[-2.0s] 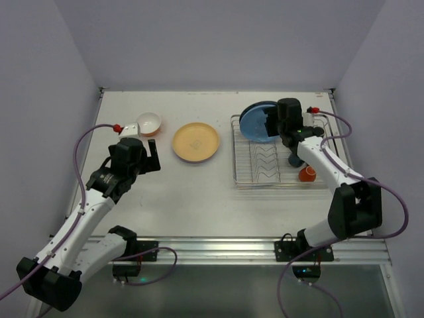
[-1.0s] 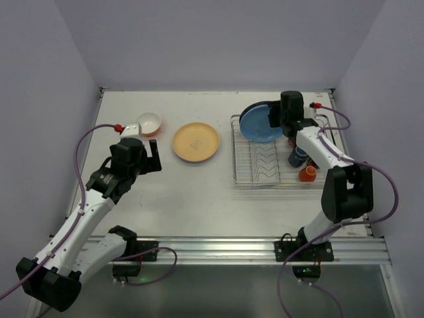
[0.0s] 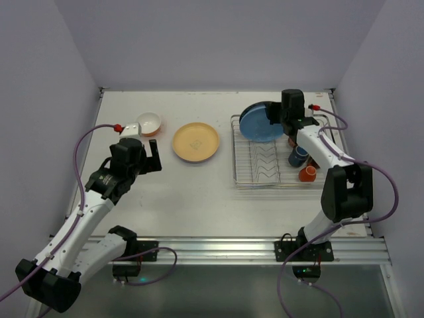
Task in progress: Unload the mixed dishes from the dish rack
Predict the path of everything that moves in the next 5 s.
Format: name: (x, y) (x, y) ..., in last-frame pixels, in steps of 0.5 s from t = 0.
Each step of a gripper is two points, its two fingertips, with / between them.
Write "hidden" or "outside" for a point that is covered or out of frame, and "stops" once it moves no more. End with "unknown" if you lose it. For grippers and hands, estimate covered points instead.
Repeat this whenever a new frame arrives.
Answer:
blue plate: (262, 123) (262, 122) (262, 121) (263, 116) (261, 113) (205, 161) (193, 178) (187, 166) (185, 147) (193, 131) (197, 132)
robot's left gripper: (133, 162)/(158, 159) (133, 162)/(157, 159) (133, 162)/(158, 159) (133, 162)/(158, 159) (129, 161)/(154, 157) (136, 131)/(162, 129) (157, 164)/(177, 165) (163, 166)/(163, 166) (157, 143)/(157, 143) (172, 133)/(172, 133) (176, 134)/(179, 132)
robot's right gripper: (267, 105)/(267, 106) (268, 108)/(268, 109) (270, 105)/(270, 105) (273, 98)/(273, 98) (252, 112)/(252, 112) (204, 203)/(204, 202) (202, 204)/(202, 203) (198, 200)/(198, 196) (228, 146)/(253, 135) (259, 143)/(282, 143) (258, 143)/(281, 143)

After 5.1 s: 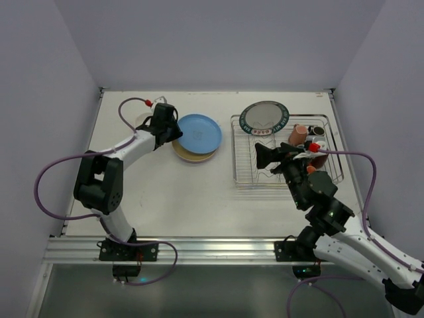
white plate with green lettered rim: (264, 119) (264, 119) (264, 119) (264, 119) (264, 119) (264, 119) (264, 119) (264, 118) (266, 107) (249, 119) (204, 168)
robot's left gripper: (176, 135)/(180, 133) (170, 136)/(173, 135) (144, 139)/(165, 128) (132, 164)/(157, 160) (130, 164)/(154, 159) (129, 163)/(153, 158) (129, 163)/(153, 158) (128, 162)/(153, 158) (128, 162)/(152, 158) (123, 161)/(148, 155) (136, 130)/(160, 126)
robot's right gripper: (258, 143)/(280, 143) (257, 144)/(280, 143) (251, 141)/(274, 142) (256, 106)/(266, 126) (261, 93)/(264, 114) (265, 102)/(266, 110) (266, 107)/(266, 108) (266, 106)/(266, 107) (271, 96)/(271, 97) (243, 105)/(244, 105) (212, 183)/(213, 183)

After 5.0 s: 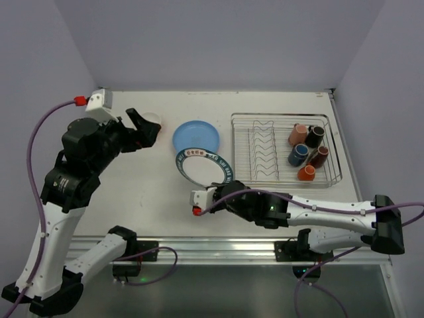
white plate with green lettered rim: (204, 168) (202, 153) (202, 151) (193, 144) (188, 128) (189, 131) (190, 138) (195, 138) (197, 138) stops
robot's left gripper: (136, 130)/(160, 126) (170, 158)/(182, 156) (180, 151)/(180, 151) (167, 148)/(168, 148) (170, 137)/(170, 137) (172, 140)/(172, 140) (174, 145)/(174, 145) (177, 146)/(183, 141) (174, 152)/(188, 142) (175, 147)/(191, 138) (177, 149)/(195, 140)
robot's right gripper: (213, 184)/(213, 183) (210, 171)/(210, 170) (207, 170)/(208, 164) (208, 181)/(219, 159) (249, 131)/(265, 128) (266, 144)/(284, 142) (268, 147)/(286, 146) (267, 148)/(286, 147) stops

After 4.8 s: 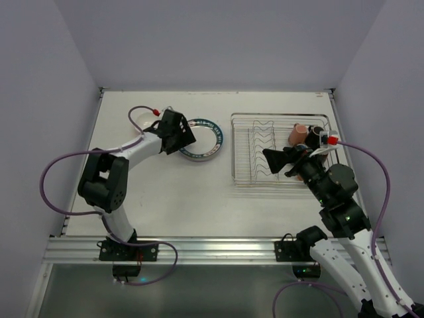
dark blue mug: (298, 155) hidden hidden hidden hidden (298, 155) (299, 151) (295, 143) (263, 147) (237, 152) (232, 153)
robot's left gripper: (178, 149)/(194, 141) (173, 147)/(192, 139) (143, 141)/(166, 133) (131, 166)/(155, 161) (131, 165)/(156, 161) (133, 165)/(158, 162) (134, 165)/(159, 162) (133, 165)/(158, 161) (196, 155)/(204, 159) (209, 153)/(210, 163) (222, 157)/(224, 165)
robot's right gripper: (265, 149)/(283, 148) (263, 150)/(282, 148) (267, 148)/(289, 150) (291, 142)/(314, 151) (294, 143)/(315, 151) (290, 152)/(309, 159) (291, 153)/(306, 158) (293, 138)/(308, 144) (244, 152)/(248, 148) (234, 152)/(235, 154) (229, 152)/(231, 156)

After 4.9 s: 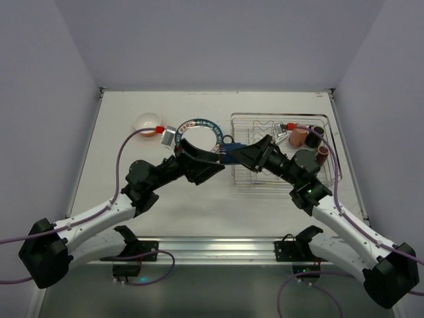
dark blue mug: (233, 152) (230, 154) (214, 149) (160, 157) (142, 162) (139, 165) hidden hidden hidden hidden hidden
robot's left gripper: (221, 157)/(224, 165) (226, 162)/(226, 162) (215, 157)/(215, 157) (158, 148)/(158, 148) (146, 163)/(146, 163) (134, 159)/(151, 155) (139, 152)/(164, 151) (140, 164)/(164, 163) (145, 165)/(170, 166) stops
robot's right gripper: (229, 152)/(232, 155) (227, 154)/(228, 158) (223, 158)/(225, 162) (247, 144)/(265, 146) (251, 157)/(273, 156) (250, 159)/(272, 157) (277, 152)/(299, 160) (306, 155)/(326, 168) (302, 160)/(320, 174) (300, 162)/(315, 173) (301, 164)/(317, 175)

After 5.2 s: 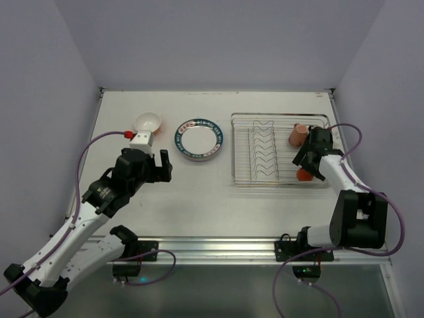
small orange mug: (306, 173) (302, 167) (298, 162) (272, 146) (230, 146) (221, 154) (219, 156) (208, 148) (166, 167) (162, 170) (162, 170)
robot's left gripper: (147, 165)/(171, 166) (147, 165)/(171, 167) (147, 165)/(171, 166) (176, 160)/(192, 168) (210, 157)/(215, 172) (215, 157)/(221, 172) (220, 163)/(221, 165) (214, 156)/(214, 156) (171, 168)/(171, 168) (170, 174)/(170, 174) (169, 173)/(171, 174)
robot's right gripper: (300, 165)/(316, 175) (300, 168)/(313, 176) (297, 163)/(310, 171) (270, 142)/(280, 146) (230, 144)/(231, 145) (220, 150)/(221, 155) (219, 154)/(219, 159) (228, 150)/(234, 156) (260, 142)/(278, 146) (261, 152)/(281, 154) (261, 154)/(280, 155)

